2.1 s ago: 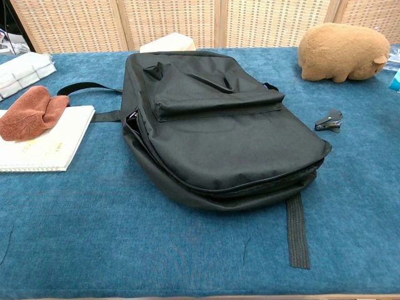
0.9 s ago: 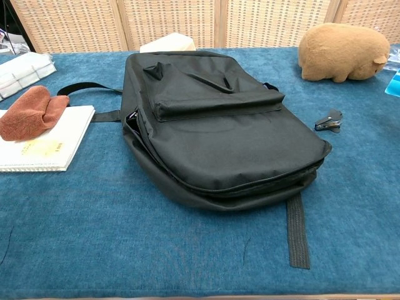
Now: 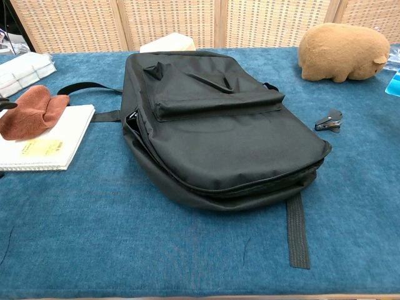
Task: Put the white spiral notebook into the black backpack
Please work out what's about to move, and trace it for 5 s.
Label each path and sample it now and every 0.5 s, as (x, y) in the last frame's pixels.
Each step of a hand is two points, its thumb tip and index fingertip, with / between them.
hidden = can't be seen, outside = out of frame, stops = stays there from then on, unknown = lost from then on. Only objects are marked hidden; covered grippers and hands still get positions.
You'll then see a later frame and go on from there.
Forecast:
white spiral notebook: (33, 137) (34, 116) (34, 109) (33, 107) (31, 103) (28, 94) (26, 80) (23, 73) (25, 26) (26, 8) (23, 11)
orange cloth: (33, 113) (36, 97) (36, 92) (35, 91) (36, 90) (39, 93) (43, 98) (45, 97) (61, 114) stops
left robot hand: (4, 173)/(17, 105) (5, 131)/(17, 97) (3, 118)/(13, 87) (0, 113)/(7, 82) (0, 109)/(9, 91) outside outside outside outside outside outside
right robot hand: outside outside outside outside outside outside outside outside outside (399, 141)/(366, 80) (360, 156)/(320, 93)

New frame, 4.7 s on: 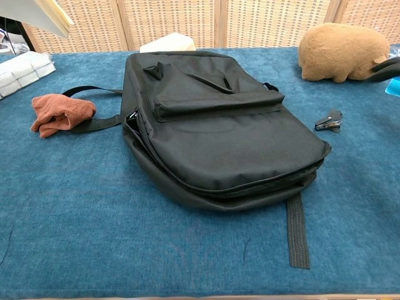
white spiral notebook: (26, 6) (21, 15) (16, 22) (17, 30) (16, 38) (22, 55) (40, 70) (73, 91) (118, 114) (191, 145) (206, 176)
black backpack: (214, 130) (214, 130) (213, 130) (211, 131) (208, 129) (207, 125) (210, 119) (212, 116) (212, 115) (211, 112) (211, 110)
left robot hand: outside outside outside outside outside outside outside outside (93, 72)/(121, 34) (135, 81)/(158, 56) (156, 106)/(181, 105)
right robot hand: (399, 141)/(366, 80) (334, 167)/(288, 102) (279, 185)/(228, 123) (259, 166)/(235, 133) (223, 130)/(213, 115) (201, 84)/(194, 70) (202, 47)/(197, 35) (199, 35)/(193, 26) (190, 28)/(184, 19) (175, 19)/(172, 8) (172, 9)/(170, 2)

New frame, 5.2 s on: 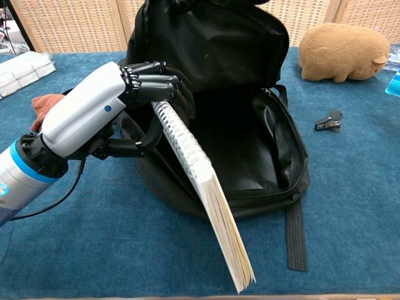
white spiral notebook: (205, 187) (195, 190) (188, 186) (180, 167) (172, 123) (177, 122) (173, 124) (175, 129) (177, 132) stops
black backpack: (211, 110) (208, 112) (206, 114) (203, 115) (194, 107) (195, 107) (192, 109) (187, 116) (186, 119) stops
left robot hand: (159, 118)/(186, 125) (152, 131)/(171, 143) (144, 134)/(159, 144) (136, 123)/(150, 132) (127, 95)/(143, 94) (131, 103)/(146, 95) (122, 114)/(135, 91) (98, 137)/(108, 81) (37, 114)/(53, 30) (6, 91)/(15, 9) (4, 88)/(9, 13)
right robot hand: (173, 5)/(170, 0) (158, 16)/(156, 6) (151, 22)/(148, 10) (146, 23)/(140, 15) (138, 25)/(133, 17) (144, 26)/(138, 19) (157, 29)/(152, 25) (174, 42)/(167, 44) (192, 61)/(186, 71) (198, 114)/(177, 100) (242, 157)/(207, 106)

